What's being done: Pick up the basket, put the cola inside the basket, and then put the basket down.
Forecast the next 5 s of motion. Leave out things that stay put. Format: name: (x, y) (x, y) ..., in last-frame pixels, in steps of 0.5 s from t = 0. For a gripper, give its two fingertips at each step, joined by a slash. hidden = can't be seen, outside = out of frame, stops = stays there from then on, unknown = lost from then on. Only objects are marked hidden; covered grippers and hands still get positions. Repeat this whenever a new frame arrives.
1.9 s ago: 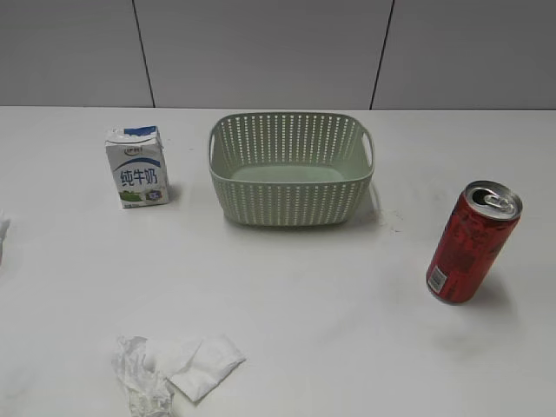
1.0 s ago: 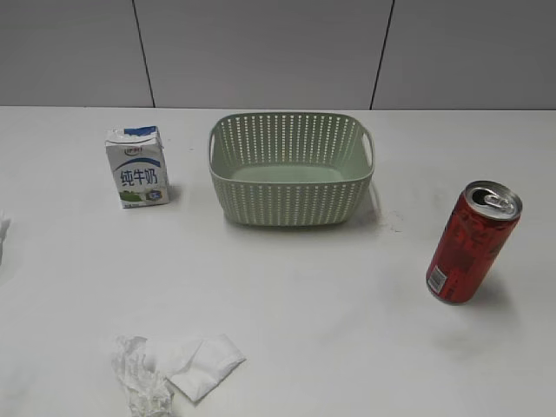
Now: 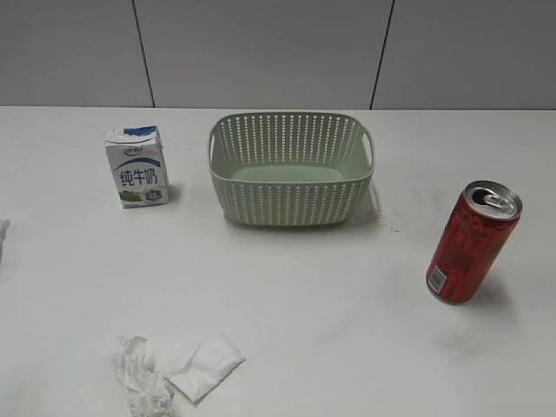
green perforated basket: (291, 168) (291, 168) (291, 168) (291, 168) (291, 168) (291, 168) (292, 162) (290, 148) (279, 126) (253, 145) (239, 189)
robot's left gripper: outside outside outside (199, 74)/(248, 77) (207, 140)/(251, 140) (204, 164)/(242, 160) (222, 168)/(225, 168) (218, 139)/(218, 139) (205, 117)/(205, 117) (160, 140)/(160, 140) (147, 202)/(147, 202)

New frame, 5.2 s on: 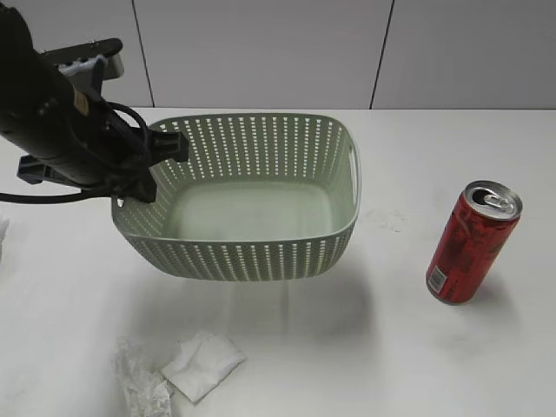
green perforated basket: (239, 195) (238, 195) (238, 215) (239, 228) (239, 228) (239, 228) (237, 230) stops
robot's left gripper: (152, 194)/(152, 194) (152, 192)/(152, 192) (155, 211)/(155, 211) (157, 222)/(157, 222) (157, 222)/(157, 222) (157, 223)/(157, 223) (155, 225)/(155, 225) (156, 226)/(156, 226) stops
robot's right gripper: outside outside (540, 167)/outside (489, 198)/(539, 191) (488, 151)/(539, 144) outside outside outside outside outside outside

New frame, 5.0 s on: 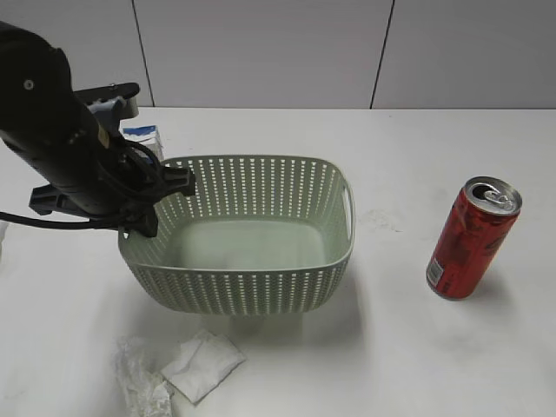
red cola can: (473, 238) (473, 238) (473, 238) (475, 237) (482, 198) (411, 104) (317, 117) (283, 187) (279, 207) (280, 208) (287, 195)
robot's right gripper: outside (493, 168)/(550, 166) (462, 200)/(514, 198) (457, 228)/(508, 215) (466, 204)/(508, 195) (414, 68)/(459, 53) (265, 122)/(307, 97) (260, 177)/(296, 151) (255, 179)/(303, 141) (349, 80)/(404, 62) (498, 47)/(553, 41)

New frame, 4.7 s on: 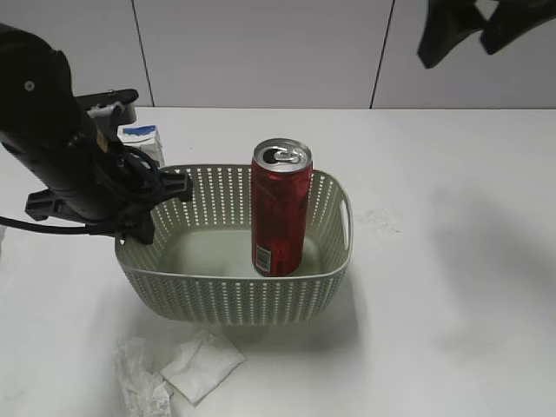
green perforated basket: (235, 243) (250, 219) (281, 190) (309, 167) (310, 170) (311, 173) stops
red cola can: (281, 208) (293, 184) (318, 158) (340, 137) (340, 142) (340, 146) stops
robot's left gripper: (152, 237)/(152, 237) (160, 223)/(160, 223) (221, 153)/(221, 153) (234, 168)/(234, 168) (237, 169)/(237, 169) (238, 166)/(240, 166) (221, 159)/(268, 154) (114, 58)/(170, 56) outside/(16, 62) outside outside
robot's right gripper: (426, 59)/(482, 49) outside outside outside outside stops

